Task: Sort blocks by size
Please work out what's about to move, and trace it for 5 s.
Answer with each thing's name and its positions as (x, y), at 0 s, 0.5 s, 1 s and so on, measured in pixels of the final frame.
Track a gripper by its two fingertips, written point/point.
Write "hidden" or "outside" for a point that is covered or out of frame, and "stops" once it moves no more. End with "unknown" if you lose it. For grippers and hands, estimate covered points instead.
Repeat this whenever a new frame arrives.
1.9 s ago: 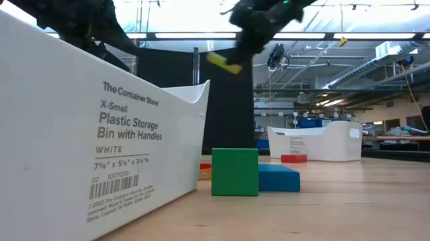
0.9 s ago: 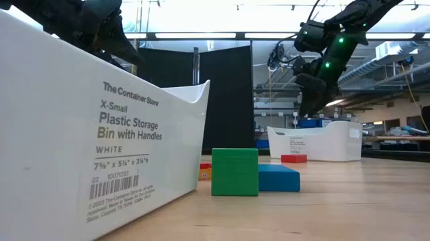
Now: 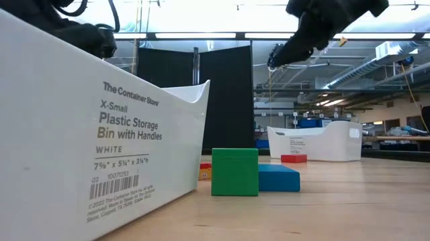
robot's left gripper: (105, 119)/(112, 111) (64, 129)/(47, 116) (63, 140)/(62, 143) (62, 156)/(60, 162) (64, 163)/(63, 164) (140, 49)/(133, 37) (98, 50)/(57, 14) (109, 79)/(5, 2) (150, 9)/outside (138, 23)/outside (130, 34)/(129, 16)
robot's right gripper: (278, 57)/(274, 65) (280, 56)/(276, 65) (278, 52)/(273, 62) (279, 50)/(274, 60) (278, 49)/(273, 59) (279, 47)/(274, 58) (281, 37)/(273, 50) (286, 26)/(276, 42) (280, 52)/(274, 62) (239, 97)/(240, 97) (253, 129)/(244, 124)

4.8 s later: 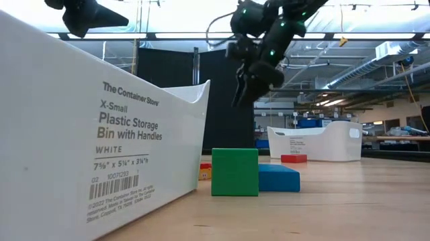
flat red block: (294, 159) (294, 159) (294, 159) (293, 159) (290, 155) (279, 143) hidden hidden hidden hidden hidden
robot's left gripper: (132, 29)/(128, 8) (131, 40)/(130, 24) (131, 41)/(131, 25) (131, 39)/(132, 22) (132, 38)/(133, 20) (132, 38)/(133, 19) (134, 49)/(140, 29) (133, 66)/(139, 48) (133, 68)/(139, 53) (133, 111)/(140, 110) (133, 135)/(125, 139)
robot's right gripper: (240, 111)/(235, 108) (258, 142)/(248, 140) (290, 143)/(274, 142) (303, 162)/(285, 157) (301, 164)/(290, 161) (277, 124)/(270, 123) (306, 119)/(306, 118) (298, 115)/(300, 113) (289, 81)/(285, 84) (280, 69)/(277, 75) (287, 66)/(281, 72)

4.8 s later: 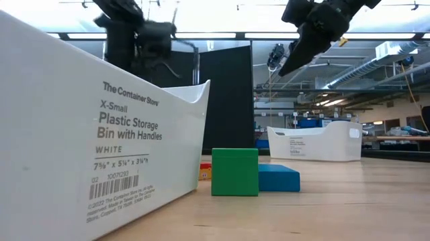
pink block: hidden hidden hidden hidden (253, 77) (275, 92) (298, 106) hidden hidden hidden hidden
robot's left gripper: (129, 125)/(125, 129) (135, 145)/(125, 149) (129, 162)/(120, 165) (130, 159)/(126, 160) (220, 93)/(222, 91) (287, 95)/(292, 92) (292, 115)/(302, 109) (271, 78)/(283, 70) (200, 35)/(204, 26) (161, 38)/(162, 27) (159, 47)/(160, 36)
robot's right gripper: (285, 69)/(280, 75) (289, 64)/(282, 71) (288, 65)/(282, 71) (289, 59)/(283, 64) outside outside outside outside outside/(275, 2) (321, 71)/(300, 82) (389, 98)/(349, 105)

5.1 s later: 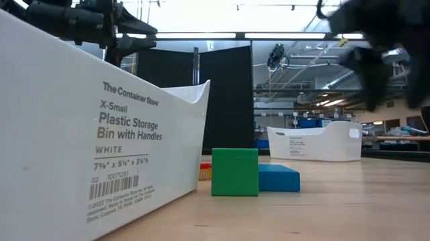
thick yellow-orange block: hidden hidden hidden hidden hidden (373, 88) (319, 27) (283, 7) (274, 21) (271, 34) (271, 37)
robot's left gripper: (159, 47)/(160, 36) (159, 48)/(160, 37) (159, 48)/(160, 38) (159, 47)/(160, 37) (159, 44)/(160, 34) (159, 45)/(160, 35) (159, 49)/(161, 39) (159, 49)/(161, 38) (159, 49)/(161, 38) (158, 50)/(161, 41) (155, 66)/(159, 58)
robot's right gripper: (419, 112)/(378, 114) outside outside outside outside (370, 110)/(381, 114) (293, 5)/(293, 17) outside/(262, 2) (258, 17)/(257, 26) (263, 21)/(263, 30) (263, 25)/(263, 33)

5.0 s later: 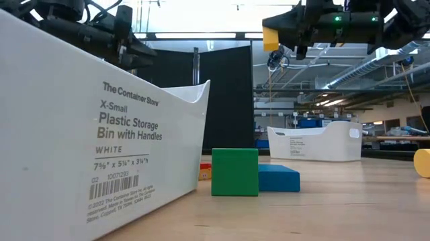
thick yellow-orange block: (271, 37) (271, 40) (274, 19) (293, 97) hidden hidden hidden hidden hidden hidden hidden
robot's left gripper: (155, 66)/(159, 58) (155, 69)/(159, 61) (155, 70)/(159, 62) (154, 73)/(158, 66) (154, 75)/(158, 67) (136, 114)/(144, 109) (128, 141)/(140, 142) (123, 149)/(135, 150) (112, 143)/(127, 146) (114, 153)/(133, 153) (112, 159)/(126, 160)
robot's right gripper: (263, 25)/(263, 33) (263, 29)/(264, 36) (267, 5)/(264, 15) (283, 91)/(290, 94) (273, 73)/(291, 83) (277, 7)/(282, 23) (262, 32)/(267, 45) (262, 28)/(267, 40) stops

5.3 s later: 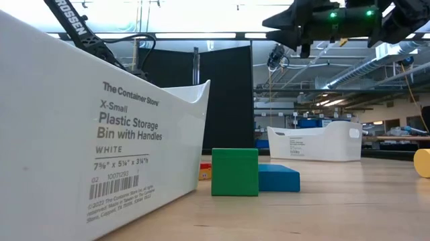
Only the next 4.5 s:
thin red-orange cylinder: hidden hidden (220, 100) (272, 111) hidden hidden hidden hidden hidden hidden
robot's left gripper: (116, 159)/(122, 160) (138, 142)/(143, 142) (217, 105)/(222, 103) (273, 114)/(278, 112) (284, 122)/(293, 119) (262, 104)/(275, 98) (190, 81)/(198, 74) (156, 85)/(163, 75) (157, 84)/(164, 75) (163, 72)/(169, 61)
robot's right gripper: (262, 24)/(266, 35) (264, 11)/(267, 23) outside outside outside outside (259, 21)/(262, 29) (291, 64)/(292, 78) (414, 80)/(399, 95) outside

